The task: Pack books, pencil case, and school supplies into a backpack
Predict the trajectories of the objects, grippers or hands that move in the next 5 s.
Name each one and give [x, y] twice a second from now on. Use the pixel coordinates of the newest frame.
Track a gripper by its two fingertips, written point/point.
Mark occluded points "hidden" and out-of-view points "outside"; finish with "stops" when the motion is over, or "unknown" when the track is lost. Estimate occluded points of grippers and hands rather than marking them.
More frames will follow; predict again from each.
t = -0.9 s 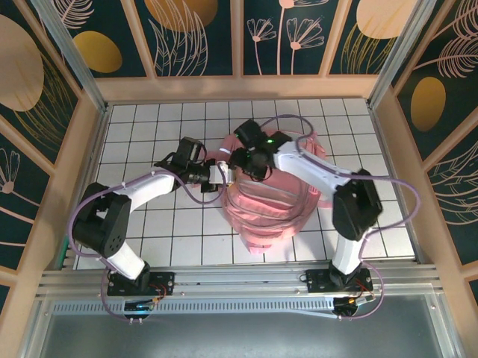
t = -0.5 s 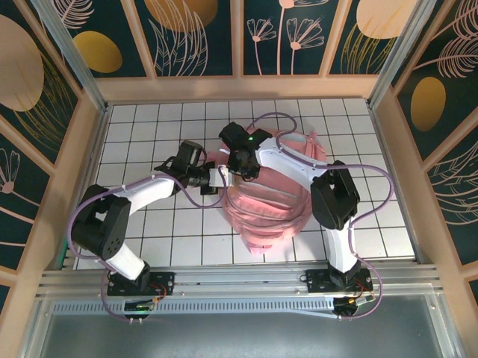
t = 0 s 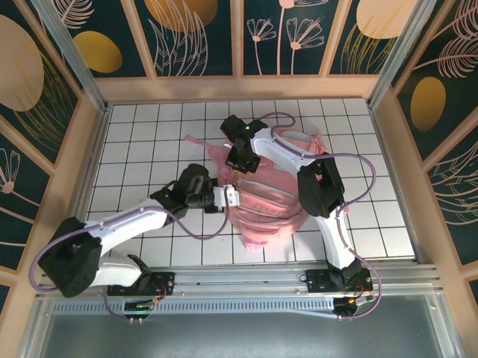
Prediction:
pink backpack: [270, 184] [270, 177] [266, 180] [252, 173] [255, 173] [256, 173] [256, 173] [255, 173] [253, 171] [250, 170] [240, 169]
robot's left gripper: [228, 186]/[228, 186] [250, 189]/[254, 198] [190, 148]/[210, 146] [195, 172]/[210, 164] [212, 177]/[225, 169] [225, 174]/[225, 174] [225, 171]/[225, 171] [224, 172]/[224, 172] [224, 172]/[224, 172] [214, 171]/[214, 171] [190, 160]/[201, 153]
robot's right gripper: [240, 168]/[240, 169] [242, 159]/[242, 159] [234, 159]/[234, 159] [227, 163]/[239, 157] [252, 176]/[266, 173] [238, 192]/[251, 191] [233, 200]/[244, 199] [234, 198]/[243, 198] [242, 196]/[242, 196] [262, 197]/[262, 197] [247, 194]/[248, 194]

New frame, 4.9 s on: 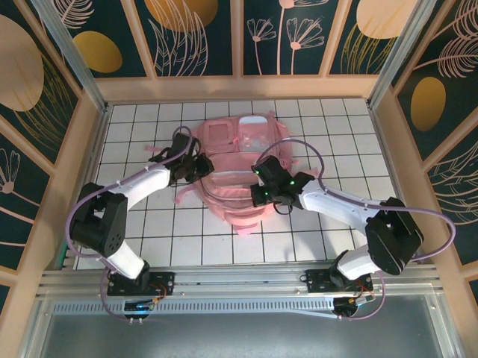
pink backpack: [241, 169] [233, 172] [230, 173] [230, 170] [231, 164] [234, 163] stops
robot's left gripper: [200, 164]/[202, 163] [173, 177]/[186, 163] [182, 179]/[183, 179] [176, 173]/[176, 173] [182, 166]/[182, 166] [189, 166]/[189, 166] [152, 144]/[179, 138] [130, 175]/[157, 172] [120, 167]/[146, 160] stops
robot's right gripper: [254, 192]/[254, 192] [229, 200]/[229, 200] [222, 202]/[223, 202] [244, 195]/[245, 195] [256, 177]/[256, 177] [265, 176]/[265, 174] [291, 160]/[315, 146] [321, 172]/[347, 174] [327, 161]/[353, 166] stops

